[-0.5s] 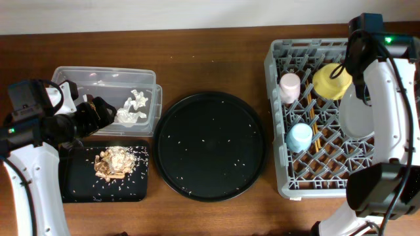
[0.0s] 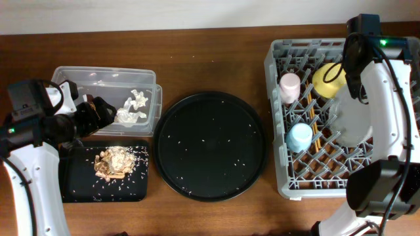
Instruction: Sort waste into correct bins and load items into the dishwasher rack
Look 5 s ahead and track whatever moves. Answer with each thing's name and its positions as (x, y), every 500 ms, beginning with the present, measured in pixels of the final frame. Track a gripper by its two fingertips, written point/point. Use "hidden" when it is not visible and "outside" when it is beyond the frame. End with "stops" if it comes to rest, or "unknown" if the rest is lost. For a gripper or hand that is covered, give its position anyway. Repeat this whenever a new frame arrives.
grey plate: (352, 116) (354, 123) (356, 129) stops
robot's right gripper: (375, 91)/(384, 88) (339, 89)/(362, 83) (292, 84)/(320, 79) (292, 83)/(319, 78) (292, 83)/(319, 78) (303, 80)/(337, 68) (336, 168)/(394, 139) (300, 162)/(344, 143) (294, 140)/(327, 136) (290, 145)/(323, 141) (290, 145)/(323, 140)

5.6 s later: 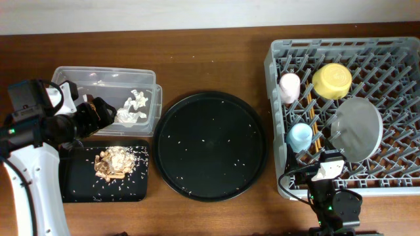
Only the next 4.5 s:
robot's left gripper: (88, 129)/(115, 111) (90, 133)/(128, 125) (116, 144)/(150, 146) (122, 144)/(155, 149) (114, 149)/(148, 150) (110, 150)/(145, 150) (107, 151)/(142, 149) stops

